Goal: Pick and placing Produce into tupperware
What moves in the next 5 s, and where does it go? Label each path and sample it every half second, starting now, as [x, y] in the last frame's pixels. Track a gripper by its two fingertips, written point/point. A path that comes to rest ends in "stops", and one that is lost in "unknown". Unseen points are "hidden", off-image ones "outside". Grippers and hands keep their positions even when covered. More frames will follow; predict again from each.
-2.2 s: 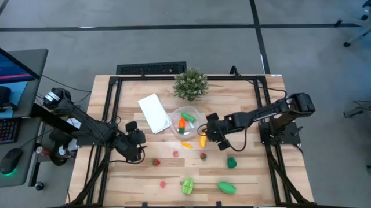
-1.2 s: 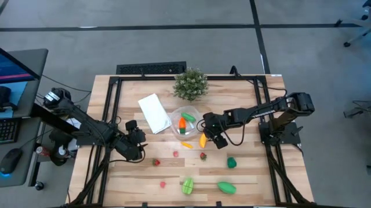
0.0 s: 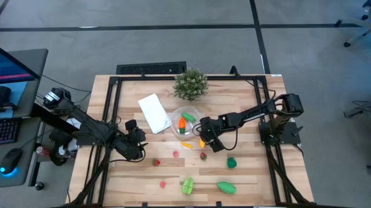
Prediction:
yellow toy banana: [203, 140] [203, 140] [203, 140] [203, 140] [205, 140] [202, 139] [193, 130] [187, 123] [188, 124] [189, 124] [191, 126]
robot's right gripper: [206, 144]/[202, 134] [206, 143]/[203, 135] [206, 142]/[204, 136] [206, 142]/[205, 137] [208, 143]/[207, 138] [206, 140]/[204, 135] [194, 131]/[192, 125] [188, 125]/[188, 120] [191, 125]/[190, 120] [191, 124]/[190, 118] [194, 126]/[193, 118]

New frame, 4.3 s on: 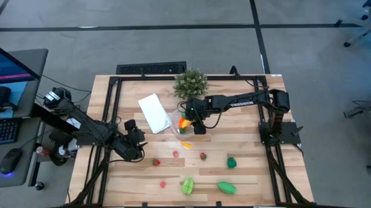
robot's left gripper: [146, 133]/[148, 142] [146, 133]/[148, 142] [146, 132]/[148, 141] [147, 131]/[149, 140] [147, 130]/[149, 139] [148, 129]/[150, 138] [150, 128]/[152, 137] [150, 130]/[153, 138] [155, 148]/[154, 158] [158, 155]/[158, 165] [159, 156]/[158, 166]
robot's right gripper: [191, 124]/[191, 119] [191, 125]/[190, 117] [201, 127]/[200, 118] [211, 133]/[209, 124] [218, 143]/[216, 133] [222, 148]/[220, 138] [228, 153]/[226, 143] [234, 161]/[232, 151] [233, 162]/[232, 153] [231, 165]/[230, 155] [231, 164]/[230, 155]

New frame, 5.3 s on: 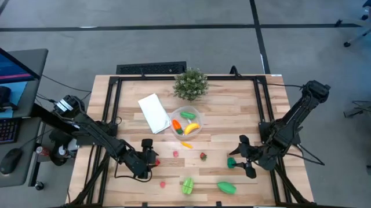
red toy strawberry: [156, 162] [156, 162] [157, 162] [157, 162] [157, 161] [157, 160] [157, 160] [157, 160] [160, 159] [166, 150] [172, 139]
robot's left gripper: [159, 156]/[158, 165] [160, 158]/[159, 167] [158, 159]/[157, 168] [159, 160]/[158, 166] [159, 158]/[159, 164] [160, 157]/[159, 164] [160, 158]/[159, 164] [160, 158]/[159, 164] [162, 158]/[162, 164] [169, 146]/[169, 152] [179, 132]/[179, 138]

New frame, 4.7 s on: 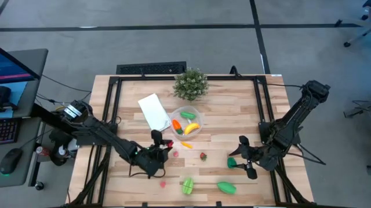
red toy strawberry: [169, 144] [174, 135] [178, 126] [182, 117] stops
robot's left gripper: [173, 140]/[173, 146] [182, 126]/[182, 132] [185, 113]/[185, 119] [185, 114]/[184, 120] [183, 114]/[183, 120] [183, 114]/[183, 119] [183, 113]/[183, 119] [182, 114]/[182, 119] [181, 114]/[181, 120] [181, 112]/[182, 118] [183, 116]/[183, 122]

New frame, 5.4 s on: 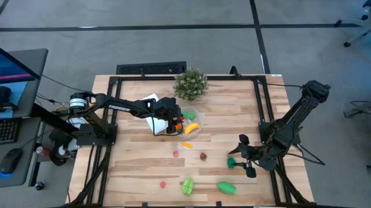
robot's left gripper: [183, 116]/[183, 121] [184, 116]/[184, 125] [185, 116]/[185, 125] [176, 124]/[174, 133] [174, 140]/[170, 149] [168, 147]/[164, 158] [159, 150]/[157, 162] [151, 143]/[153, 154] [148, 137]/[152, 147] stops
robot's right gripper: [231, 164]/[229, 154] [231, 164]/[229, 154] [229, 160]/[228, 150] [221, 147]/[222, 138] [211, 160]/[210, 150] [206, 161]/[204, 152] [204, 161]/[203, 152] [204, 160]/[202, 151] [202, 162]/[200, 153] stops

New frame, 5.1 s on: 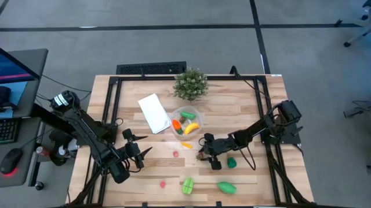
red toy strawberry: [200, 156] [199, 156] [199, 156] [199, 156] [199, 156] [199, 156] [199, 156] [198, 154] [198, 145] [199, 129] [197, 121]
robot's right gripper: [200, 160]/[199, 152] [200, 159]/[199, 153] [200, 159]/[199, 154] [201, 160]/[200, 153] [201, 159]/[200, 153] [201, 159]/[200, 153] [200, 159]/[198, 154] [199, 159]/[197, 153] [199, 148]/[198, 142] [199, 131]/[199, 125] [199, 123]/[199, 117]

